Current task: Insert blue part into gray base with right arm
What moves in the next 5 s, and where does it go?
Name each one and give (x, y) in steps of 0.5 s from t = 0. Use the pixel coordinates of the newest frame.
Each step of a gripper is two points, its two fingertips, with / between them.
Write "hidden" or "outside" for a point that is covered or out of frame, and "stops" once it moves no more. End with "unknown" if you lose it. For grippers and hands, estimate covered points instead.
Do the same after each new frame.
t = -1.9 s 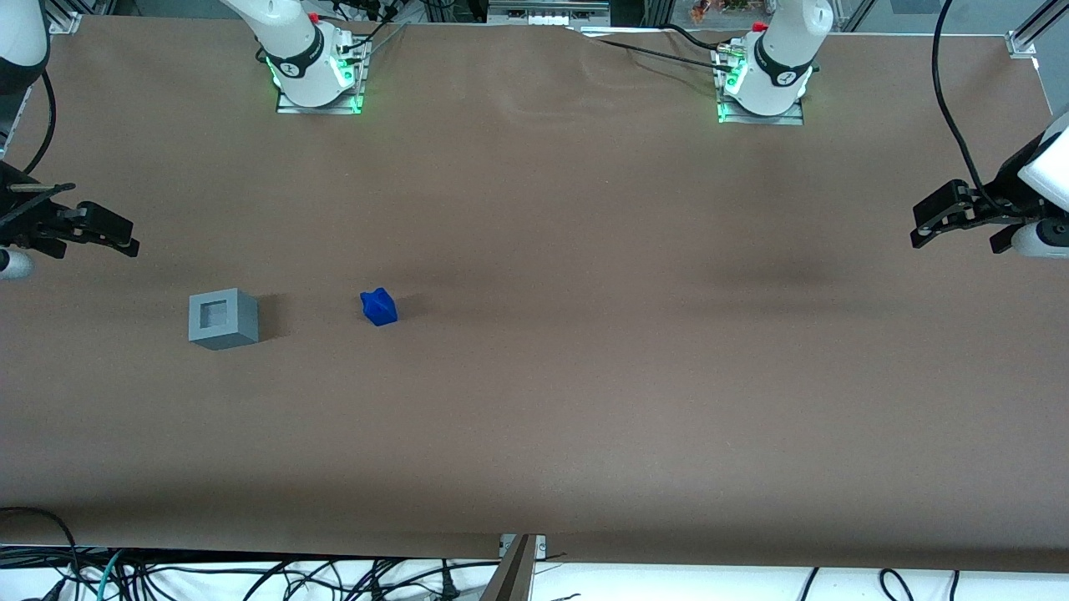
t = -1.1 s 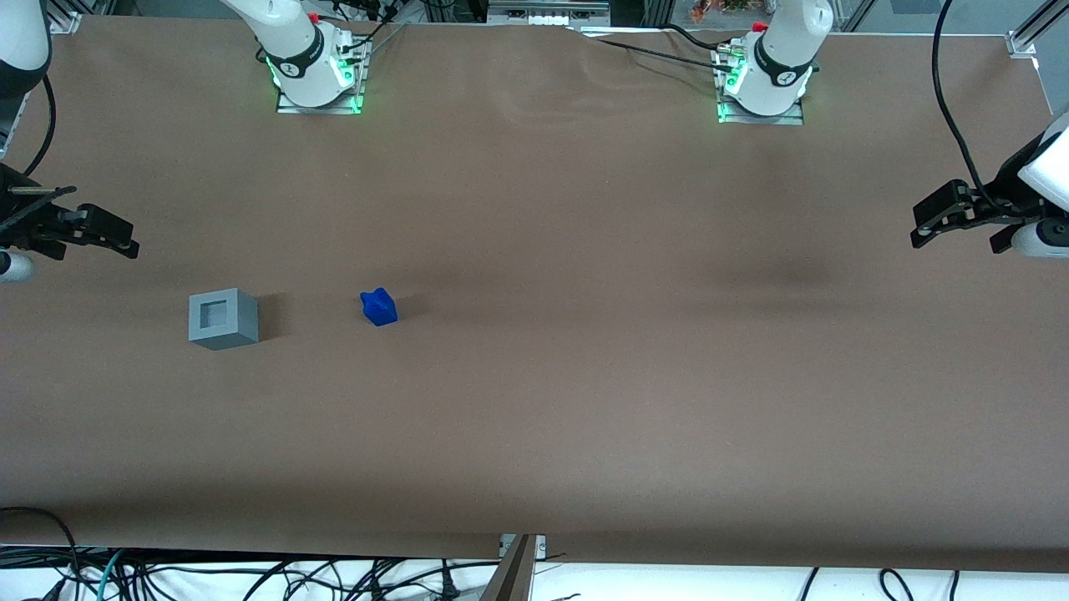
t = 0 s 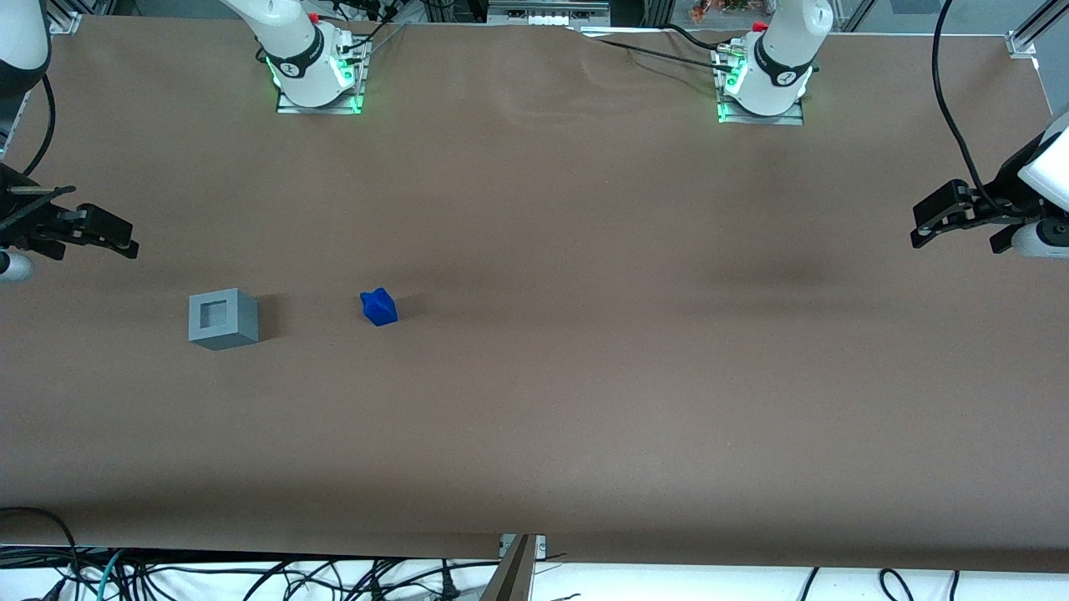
gripper: (66, 254)/(132, 252) (66, 254)/(132, 252) (79, 257)/(144, 255) (187, 289)/(247, 278) (254, 317)/(309, 303) (307, 327)/(356, 312) (330, 320)/(376, 306) (338, 323)/(383, 309) (345, 320)/(389, 306) (347, 315)/(388, 302) (361, 311)/(384, 304)

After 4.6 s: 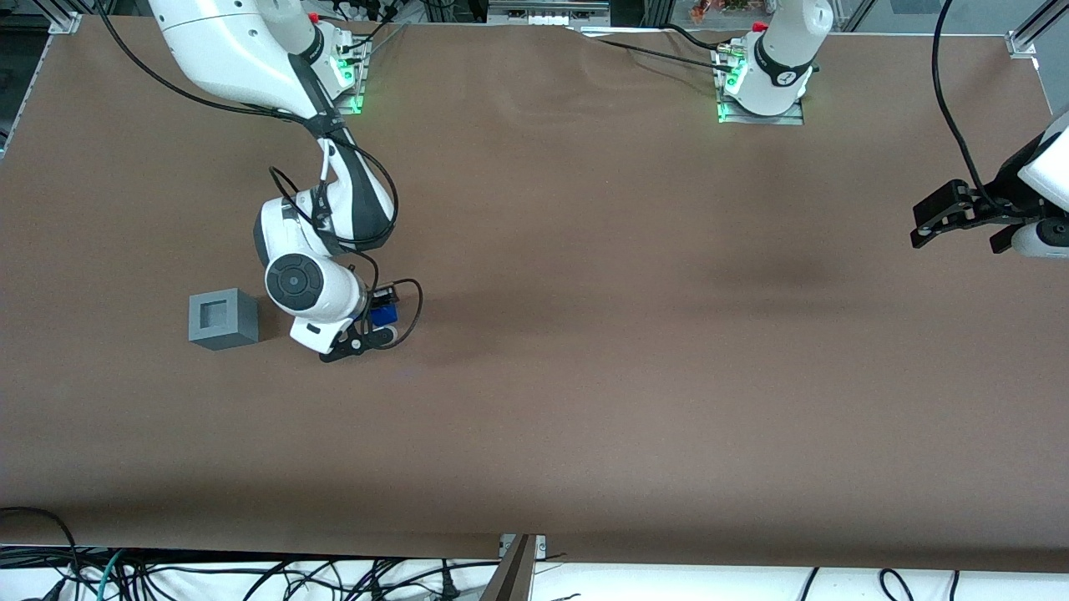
blue plastic part: (379, 309) (354, 314) (330, 320) (244, 312) (196, 305) stops
gripper: (352, 314)/(386, 302) (361, 311)/(384, 304) (322, 321)/(348, 314) (205, 308)/(233, 304) (172, 302)/(200, 298) (172, 305)/(199, 300) (175, 307)/(202, 302) (182, 308)/(208, 303) (180, 310)/(215, 303) (148, 327)/(201, 316) (90, 314)/(153, 299)

